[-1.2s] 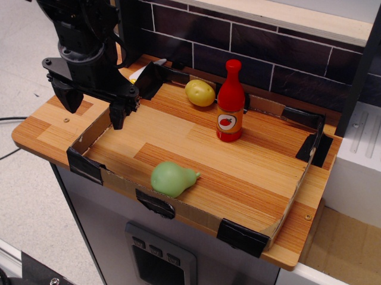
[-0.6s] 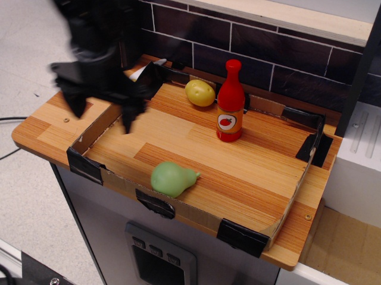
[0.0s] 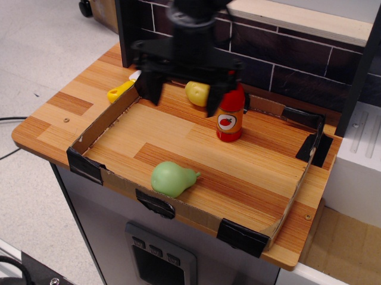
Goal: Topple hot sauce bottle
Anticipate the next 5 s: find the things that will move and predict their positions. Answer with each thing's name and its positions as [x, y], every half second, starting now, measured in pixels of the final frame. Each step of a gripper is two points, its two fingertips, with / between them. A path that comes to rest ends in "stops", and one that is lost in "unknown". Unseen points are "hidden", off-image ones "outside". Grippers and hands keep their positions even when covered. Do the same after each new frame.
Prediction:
red hot sauce bottle: [230, 107] [230, 107] [230, 107] [231, 107] [231, 106] [262, 107] [279, 112] [277, 120] [260, 127] [259, 135] [258, 143]
black robot gripper: [155, 105]/[211, 117] [192, 86]/[246, 94] [208, 71]/[255, 75] [215, 73]/[248, 75] [221, 78]/[242, 80] [249, 84]/[273, 86] [266, 111]/[291, 112] [264, 144]/[288, 145] [251, 170]/[274, 171] [245, 160]/[281, 162] [239, 150]/[288, 152]

